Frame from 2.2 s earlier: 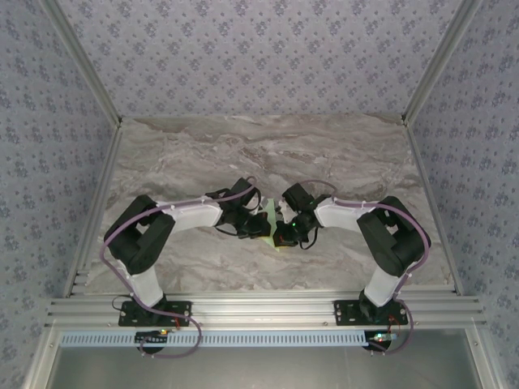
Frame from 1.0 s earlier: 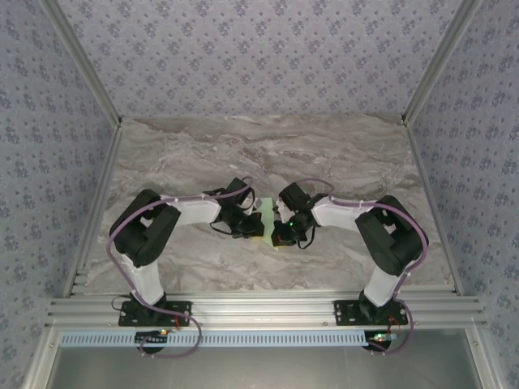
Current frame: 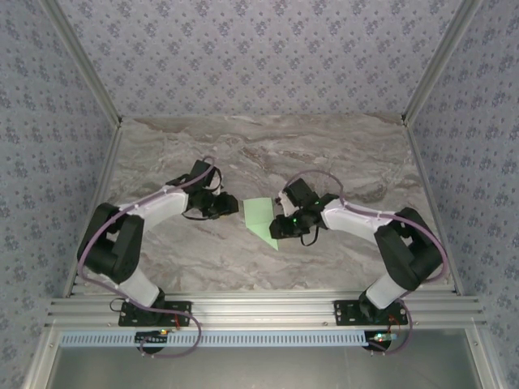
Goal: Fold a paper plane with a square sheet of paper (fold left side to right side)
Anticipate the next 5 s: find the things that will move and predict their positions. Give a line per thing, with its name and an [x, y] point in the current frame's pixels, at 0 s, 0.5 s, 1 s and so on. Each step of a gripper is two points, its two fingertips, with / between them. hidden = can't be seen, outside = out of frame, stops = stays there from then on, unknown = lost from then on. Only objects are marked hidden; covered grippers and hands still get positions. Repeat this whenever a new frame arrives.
robot's left gripper: [230, 213]/[237, 211] [241, 224]/[252, 219] [243, 227]/[255, 221] [251, 224]/[258, 220] [252, 220]/[260, 215] [255, 215]/[263, 210] [256, 213]/[263, 208] [258, 209]/[265, 204] [254, 209]/[264, 203] [240, 209]/[252, 201] [241, 225]/[252, 219]
robot's right gripper: [272, 235]/[279, 235] [270, 226]/[277, 226] [273, 224]/[274, 224] [273, 223]/[276, 223] [273, 221]/[287, 216] [262, 235]/[276, 228] [259, 235]/[272, 228] [260, 237]/[272, 230] [265, 235]/[268, 234] [266, 237]/[266, 237] [263, 235]/[264, 235]

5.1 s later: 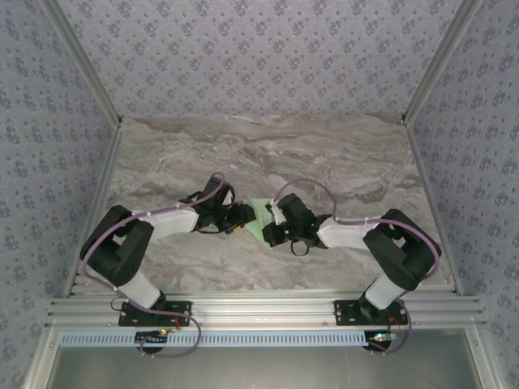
robot's left gripper: [243, 225]/[254, 219] [252, 220]/[262, 214] stops
robot's right gripper: [263, 235]/[264, 235] [265, 235]/[265, 235] [267, 235]/[267, 235] [267, 233]/[271, 233] [270, 225]/[274, 226] [267, 222]/[270, 223] [270, 223]/[270, 223] [272, 223]/[272, 223] stops

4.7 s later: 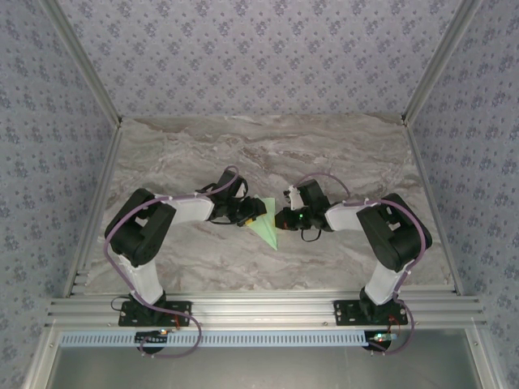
robot's left gripper: [255, 219]/[264, 213] [255, 219]/[264, 214] [255, 219]/[264, 214] [254, 219]/[262, 215] [267, 209]/[271, 207] [265, 214]/[269, 212] stops
robot's right gripper: [274, 223]/[274, 223] [274, 223]/[274, 223] [275, 223]/[275, 223] [275, 224]/[275, 224] [275, 224]/[275, 224] [275, 224]/[275, 224] [276, 221]/[281, 221] [270, 233]/[273, 233] [270, 238]/[273, 238] [271, 241]/[274, 241] [272, 243]/[275, 243]

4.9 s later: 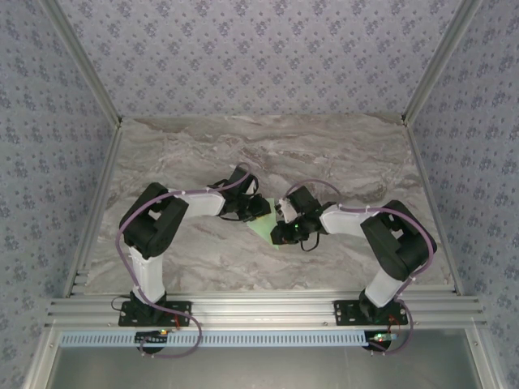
robot's left gripper: [265, 215]/[269, 213] [265, 216]/[269, 214] [265, 216]/[269, 214] [266, 216]/[269, 215] [263, 218]/[267, 216] [270, 227]/[272, 226] [272, 229]/[273, 228] [270, 226]/[270, 226] [265, 216]/[265, 216] [254, 201]/[254, 201] [239, 190]/[240, 189]
robot's right gripper: [272, 243]/[274, 242] [276, 249]/[278, 248] [281, 254]/[283, 253] [272, 238]/[273, 238] stops

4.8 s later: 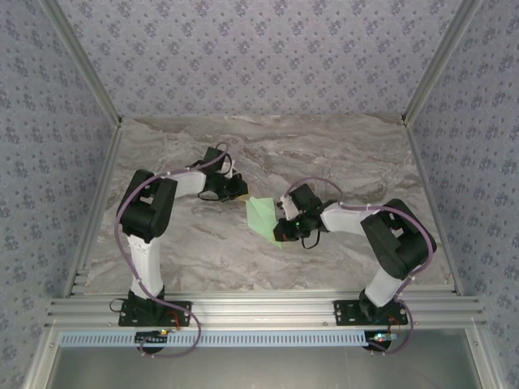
light green paper: [263, 218] [263, 219] [264, 219] [264, 220] [264, 220] [264, 220] [264, 220] [267, 220] [264, 202] [266, 194] [268, 186]
robot's left gripper: [246, 193]/[247, 193] [266, 200]/[267, 200] [268, 211]/[269, 210] [268, 211]/[269, 210] [268, 211]/[269, 210] [264, 209]/[268, 207] [255, 212]/[262, 210] [263, 212]/[268, 210] [265, 192]/[265, 192] [264, 175]/[264, 175] [267, 177]/[268, 176]
robot's right gripper: [275, 239]/[276, 239] [275, 240]/[276, 240] [280, 244]/[280, 243] [276, 243]/[277, 243] [278, 247]/[279, 247] [289, 251]/[290, 251] [292, 236]/[299, 235] [294, 240]/[302, 239] [291, 227]/[305, 232] [278, 213]/[281, 213] [271, 207]/[271, 207]

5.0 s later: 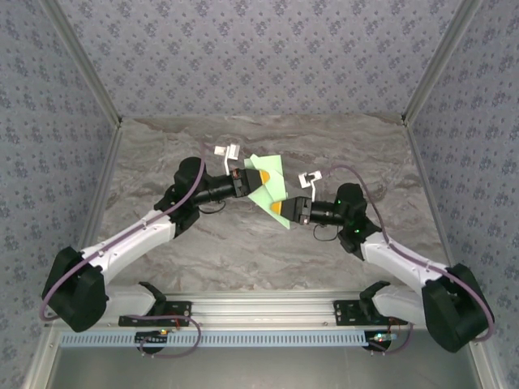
light green paper: [268, 186] [272, 204] [276, 223] [277, 228] [277, 230] [278, 231] [278, 230] [278, 228] [279, 229] [277, 229] [282, 226]
robot's left gripper: [268, 176]/[268, 176] [214, 187]/[229, 185] [181, 196]/[200, 193] [191, 199]/[211, 196] [231, 214]/[248, 210] [259, 221]/[272, 216] [271, 213]/[271, 213] [274, 213]/[274, 213] [276, 215]/[276, 215] [262, 216]/[270, 216] [263, 227]/[277, 234]
robot's right gripper: [271, 207]/[271, 207] [285, 218]/[286, 218] [288, 227]/[288, 226] [275, 251]/[281, 234] [276, 234]/[301, 218] [288, 229]/[309, 226] [296, 221]/[312, 224] [287, 219]/[294, 219] [285, 222]/[287, 222] [288, 225]/[289, 225] [292, 222]/[292, 222]

